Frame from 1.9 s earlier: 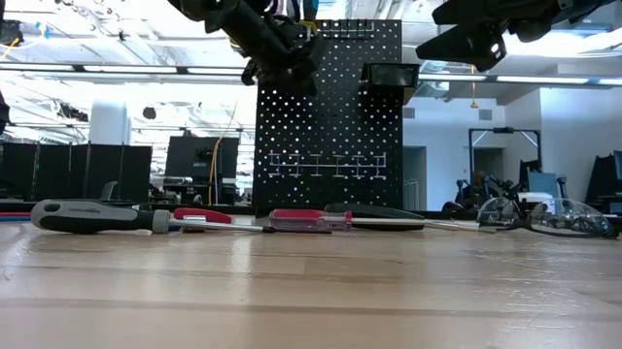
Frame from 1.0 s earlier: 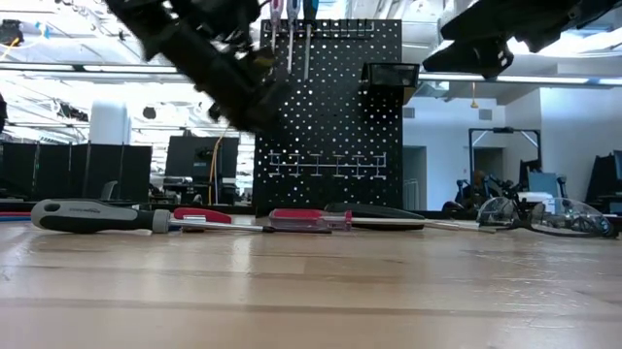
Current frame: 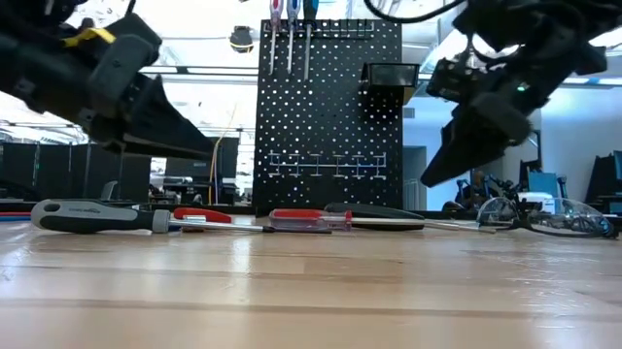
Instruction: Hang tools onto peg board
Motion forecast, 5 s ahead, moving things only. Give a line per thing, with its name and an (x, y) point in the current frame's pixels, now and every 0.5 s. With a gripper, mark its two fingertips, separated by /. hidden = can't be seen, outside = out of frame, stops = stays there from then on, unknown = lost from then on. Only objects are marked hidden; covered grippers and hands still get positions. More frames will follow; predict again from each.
red T-handle hex key: hidden hidden hidden hidden hidden hidden hidden hidden (236, 127) (270, 105) (277, 93)
robot's left gripper: (204, 150)/(211, 144) (219, 137)/(223, 134) (160, 99)/(150, 90) (36, 185)/(10, 183) (93, 172)/(89, 180) (95, 199)/(90, 209) (108, 217)/(107, 219) (142, 202)/(142, 202) (248, 119)/(248, 119) (277, 105)/(277, 105) (281, 95)/(281, 95)
robot's right gripper: (425, 183)/(423, 181) (376, 140)/(367, 144) (365, 99)/(353, 111) (354, 104)/(343, 114) (355, 105)/(343, 116) (356, 108)/(344, 118) (361, 116)/(349, 124) (366, 114)/(352, 124) (332, 56)/(333, 82) (303, 62)/(315, 88) (288, 58)/(304, 80)

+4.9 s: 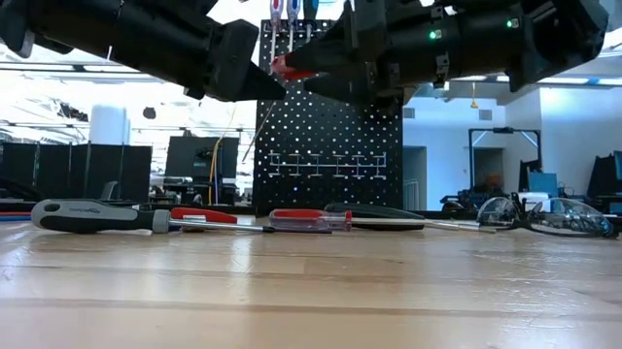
red T-handle hex key: (278, 93) (275, 91) (274, 98) (274, 106) (274, 115) (278, 128) (280, 133) (279, 136) (275, 152) (272, 163) (272, 164)
robot's left gripper: (282, 93)/(282, 93) (281, 95)/(281, 95) (241, 131)/(247, 137) (231, 140)/(236, 147) (224, 127)/(229, 134) (225, 126)/(230, 132) (225, 126)/(230, 132) (225, 126)/(230, 132) (225, 126)/(230, 132) (224, 126)/(229, 132) (214, 119)/(218, 124)
robot's right gripper: (290, 62)/(307, 86) (293, 84)/(296, 87) (296, 57)/(299, 58) (274, 85)/(277, 85) (280, 104)/(283, 103) (284, 119)/(287, 119) (286, 122)/(289, 122) (284, 121)/(291, 122) (282, 121)/(293, 122) (277, 106)/(287, 107) (299, 64)/(298, 64)

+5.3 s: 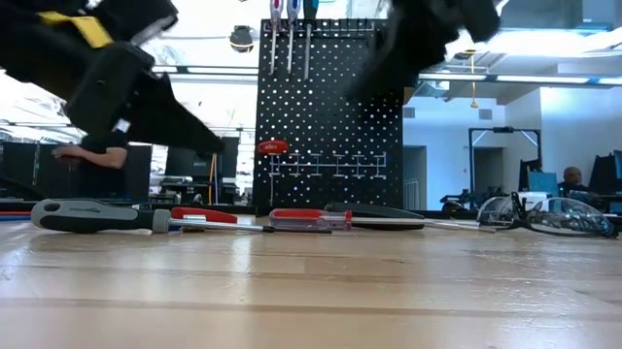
red T-handle hex key: (202, 216) (202, 216) (202, 216) (204, 216) (214, 201) (237, 123) (255, 114) (269, 107) (270, 109) (270, 106) (281, 93)
robot's left gripper: (219, 144)/(223, 148) (193, 140)/(192, 143) (172, 202)/(160, 204) (159, 227)/(158, 227) (175, 209)/(175, 209) (228, 145)/(228, 145) (256, 144)/(256, 144) (256, 135)/(256, 135) (255, 137)/(255, 137) (254, 137)/(254, 137) (250, 141)/(255, 142)
robot's right gripper: (357, 99)/(350, 100) (398, 171)/(391, 172) (395, 162)/(388, 164) (398, 163)/(390, 165) (411, 161)/(400, 164) (354, 105)/(352, 114) (316, 78)/(322, 89) (296, 79)/(308, 96) (268, 81)/(284, 96) (276, 93)/(283, 97) (291, 68)/(295, 69)

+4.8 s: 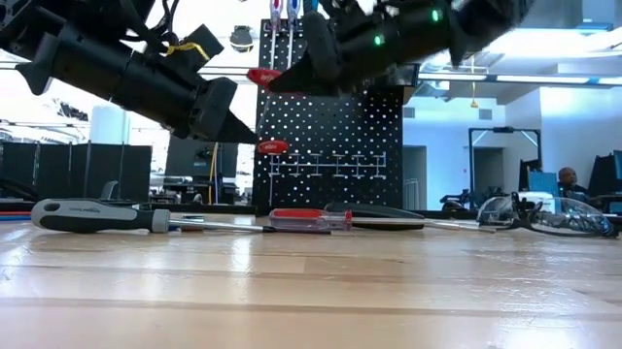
red T-handle hex key: (269, 101) (299, 82) (297, 90) (285, 79) (302, 96) (300, 101) (297, 98) (294, 95) (293, 95) (296, 69) (296, 84)
robot's left gripper: (253, 139)/(254, 140) (245, 146)/(253, 148) (244, 148)/(251, 151) (245, 146)/(252, 149) (248, 78)/(250, 79) (264, 69)/(266, 64) (281, 67)/(283, 56) (285, 69)/(287, 62) (284, 65)/(284, 63) (285, 42)/(287, 42) (288, 58)/(291, 58)
robot's right gripper: (277, 88)/(281, 89) (300, 69)/(304, 68) (301, 83)/(304, 83) (289, 64)/(291, 63) (307, 65)/(306, 64) (308, 87)/(307, 86) (304, 80)/(304, 80) (301, 73)/(301, 73) (324, 83)/(322, 81) (410, 5)/(407, 7) outside

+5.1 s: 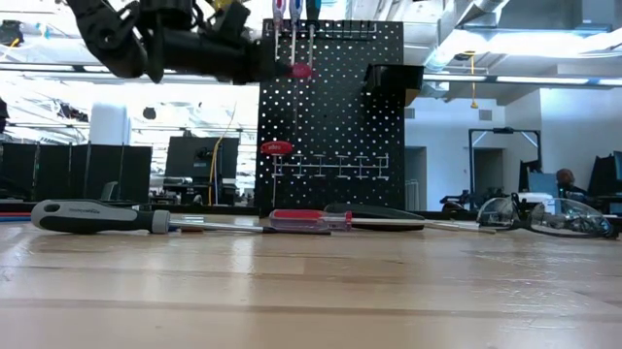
red T-handle hex key: (295, 89) (298, 95) (300, 100) (298, 117) (297, 129) (300, 132) (302, 154) (300, 164) stops
robot's left gripper: (287, 71)/(289, 71) (291, 87)/(293, 87) (295, 82)/(298, 82) (293, 101)/(295, 101) (288, 111)/(291, 111) (291, 112)/(294, 112) (294, 134)/(298, 135) (268, 103)/(276, 103) (245, 92)/(249, 90) (235, 159)/(240, 162) (240, 175)/(245, 180)
robot's right gripper: outside outside outside outside outside outside outside outside (415, 50)/(410, 52) (366, 165)/(360, 163) (291, 200)/(293, 193)

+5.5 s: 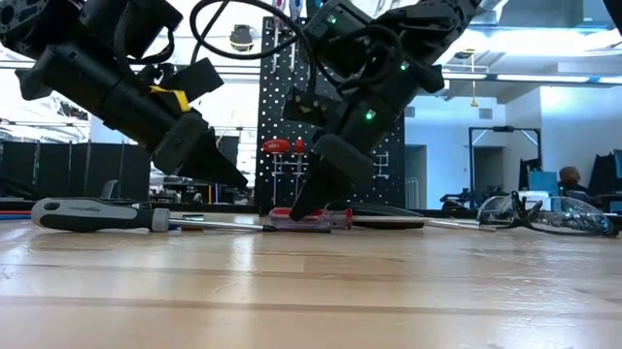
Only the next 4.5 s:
red and clear handled screwdriver: (335, 220) (328, 219) (326, 219) (327, 206) (331, 173) (334, 141) (351, 71) (367, 2) stops
black handled screwdriver: (395, 219) (395, 219) (395, 219) (395, 219) (396, 219) (398, 219) (405, 219) (412, 219) stops
robot's left gripper: (239, 176)/(244, 182) (237, 178)/(242, 184) (237, 178)/(242, 184) (237, 178)/(242, 184) (236, 179)/(241, 185) (236, 180)/(240, 186) (284, 84)/(287, 79) (341, 22)/(345, 12) (391, 25)/(399, 16) (384, 8)/(384, 7)
robot's right gripper: (297, 216)/(298, 211) (287, 205)/(288, 205) (275, 197)/(280, 193) (276, 196)/(279, 196) (278, 237)/(280, 234) (265, 128)/(269, 129) outside outside outside outside

